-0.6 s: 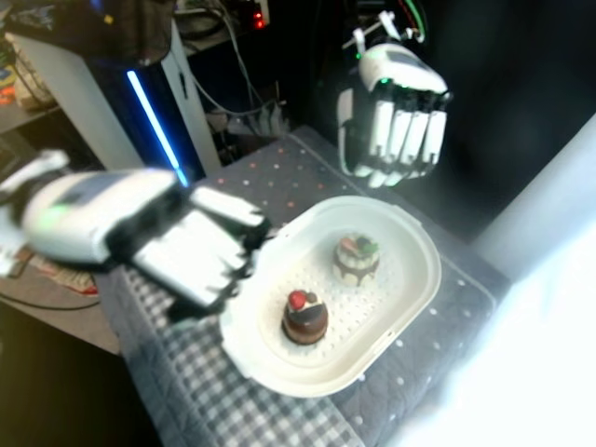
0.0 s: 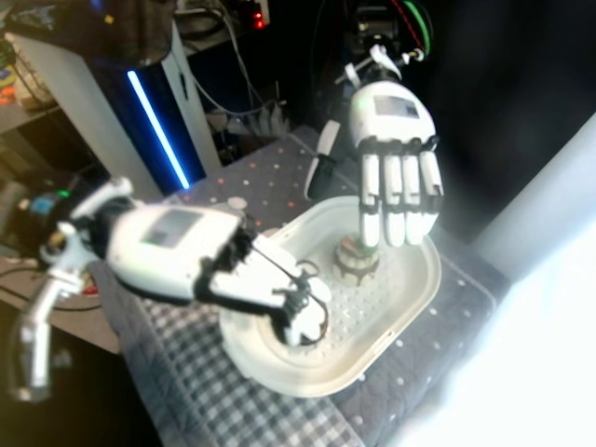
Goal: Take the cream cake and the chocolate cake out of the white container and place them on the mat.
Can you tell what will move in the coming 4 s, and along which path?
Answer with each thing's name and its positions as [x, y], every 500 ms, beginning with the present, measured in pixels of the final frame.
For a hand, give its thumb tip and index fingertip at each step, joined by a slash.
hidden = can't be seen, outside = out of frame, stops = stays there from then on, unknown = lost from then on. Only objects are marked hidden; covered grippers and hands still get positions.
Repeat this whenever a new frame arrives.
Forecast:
chocolate cake: [304, 318] hidden hidden hidden hidden hidden [262, 279] [235, 248] [208, 218]
cream cake: [357, 260] [355, 259] [354, 259] [353, 258] [350, 254] [341, 233] [327, 212] [293, 192] [260, 172]
left robot hand: [270, 287]/[325, 293] [281, 293]/[341, 300] [291, 298]/[353, 308] [290, 300]/[347, 317] [286, 299]/[323, 314] [266, 283]/[301, 292] [245, 263]/[277, 269] [222, 234]/[249, 239] [198, 204]/[221, 209]
right robot hand: [311, 197]/[370, 244] [318, 207]/[374, 261] [325, 218]/[378, 276] [333, 231]/[378, 286] [336, 240]/[370, 279] [329, 219]/[360, 252] [318, 198]/[346, 226] [285, 176]/[310, 207] [253, 153]/[274, 188]

